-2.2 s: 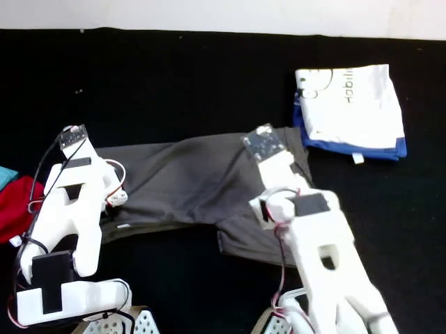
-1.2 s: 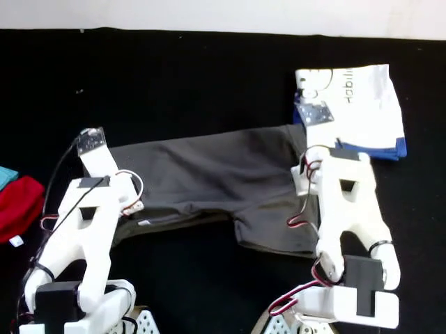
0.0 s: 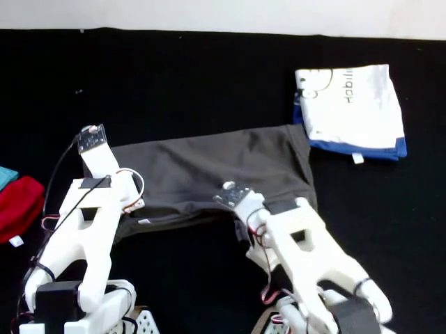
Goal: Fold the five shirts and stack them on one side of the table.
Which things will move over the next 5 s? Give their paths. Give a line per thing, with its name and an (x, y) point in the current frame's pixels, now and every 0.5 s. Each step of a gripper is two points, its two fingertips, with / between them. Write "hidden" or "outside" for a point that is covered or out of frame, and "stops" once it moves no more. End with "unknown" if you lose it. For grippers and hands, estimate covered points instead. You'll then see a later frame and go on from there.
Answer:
dark grey shirt: (212, 186) (205, 181) (199, 176) (196, 172) (197, 172) (197, 172) (197, 172) (197, 172) (197, 172) (189, 173) (171, 174)
left gripper: (124, 211)/(130, 209) (124, 211)/(130, 209) (124, 211)/(130, 209) (124, 211)/(130, 209) (124, 211)/(130, 209) (124, 211)/(130, 209) (124, 210)/(130, 208) (101, 205)/(115, 194) (88, 206)/(113, 188) (83, 202)/(102, 190) (65, 190)/(72, 186)
right gripper: (255, 247)/(262, 243) (260, 208)/(267, 204) (265, 168)/(271, 165) (272, 137)/(278, 135) (266, 133)/(273, 131) (264, 141)/(271, 139) (287, 130)/(294, 129) (291, 122)/(298, 121) (306, 125)/(314, 124) (317, 147)/(326, 146) (320, 179)/(329, 178)

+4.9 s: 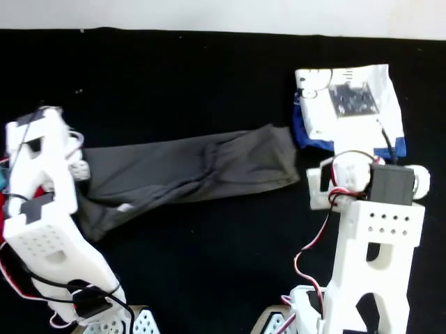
dark grey shirt: (180, 174) (149, 174) (168, 172) (198, 166) (208, 166) (209, 164) (213, 167) stops
left gripper: (74, 195)/(81, 191) (50, 170)/(56, 166) (117, 146)/(123, 145) (224, 144)/(230, 146) (236, 151)/(241, 153) (217, 148)/(223, 149) (253, 146)/(259, 148) (235, 145)/(245, 148) (223, 151)/(235, 154) (211, 158)/(226, 161) (199, 164)/(216, 168)
right gripper: (321, 171)/(329, 170) (319, 208)/(329, 209) (326, 234)/(335, 236) (329, 231)/(339, 232) stops

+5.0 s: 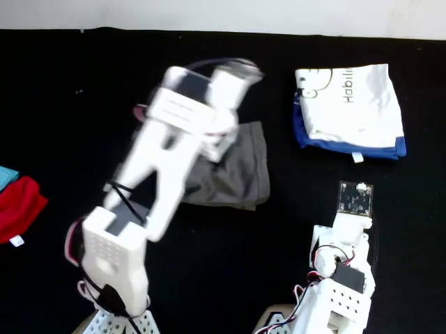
dark grey shirt: (213, 167) (210, 168) (208, 169) (208, 169) (208, 169) (208, 169) (208, 169) (222, 154) (278, 109) (336, 82) (345, 106)
left gripper: (199, 164)/(216, 168) (167, 181)/(179, 183) (164, 178)/(174, 178) (151, 173)/(164, 172) (128, 198)/(139, 196) (110, 219)/(120, 215) (106, 223)/(116, 219) stops
right gripper: (330, 230)/(339, 232) (330, 230)/(339, 232) (326, 232)/(337, 234) (312, 220)/(331, 218) (281, 190)/(310, 184) (237, 174)/(270, 166) (229, 169)/(251, 164) (246, 154)/(254, 152) (295, 107)/(302, 107) (348, 81)/(355, 82) (379, 102)/(385, 103)

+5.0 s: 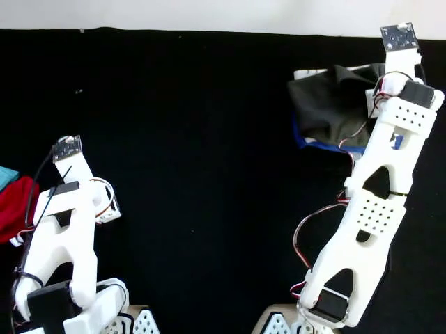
dark grey shirt: (345, 106) (348, 110) (349, 111) stops
right gripper: (379, 102)/(385, 103) (384, 104)/(390, 105) (368, 103)/(375, 104) (347, 100)/(354, 101) (361, 94)/(368, 95) (381, 73)/(388, 75) (374, 68)/(381, 69) (372, 84)/(379, 86) (383, 106)/(390, 108) (392, 103)/(399, 105) (394, 79)/(401, 81)

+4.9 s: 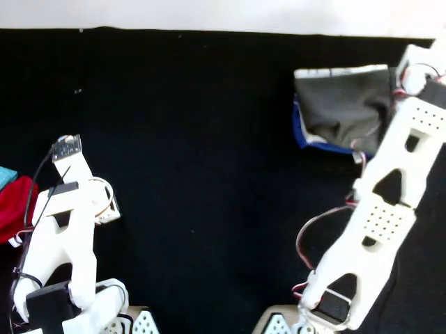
red shirt: (15, 209) (15, 209) (15, 209) (15, 209) (15, 209) (15, 209) (17, 206) (25, 193) (34, 181) (53, 163) (110, 145)
left gripper: (106, 223)/(116, 219) (106, 223)/(116, 219) (106, 223)/(116, 219) (106, 223)/(116, 219) (106, 223)/(116, 219) (90, 221)/(101, 215) (28, 206)/(50, 188) (33, 174)/(50, 161) (39, 141)/(50, 134) (50, 105)/(57, 102) (79, 84)/(85, 82)
right gripper: (403, 74)/(410, 77) (361, 95)/(368, 96) (320, 116)/(327, 116) (294, 126)/(301, 126) (274, 150)/(282, 148) (268, 220)/(275, 218) stops

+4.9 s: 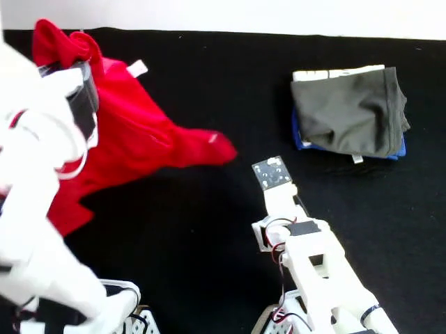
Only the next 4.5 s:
red shirt: (105, 131) (132, 203) (135, 210) (136, 214) (137, 214) (145, 206) (177, 163) (203, 149) (209, 166) (215, 183)
left gripper: (78, 64)/(85, 61) (81, 166)/(87, 164) (60, 196)/(66, 194) (47, 214)/(54, 212) (47, 214)/(54, 212) (51, 209)/(58, 207) (78, 167)/(84, 164) (103, 147)/(110, 143) (112, 172)/(124, 168) (122, 196)/(139, 192)
right gripper: (268, 222)/(275, 219) (268, 222)/(275, 219) (237, 208)/(256, 193) (214, 201)/(237, 180) (211, 196)/(224, 185) (227, 171)/(233, 167) (282, 108)/(289, 105) (317, 95)/(324, 93) (325, 121)/(332, 120) (333, 147)/(340, 147)

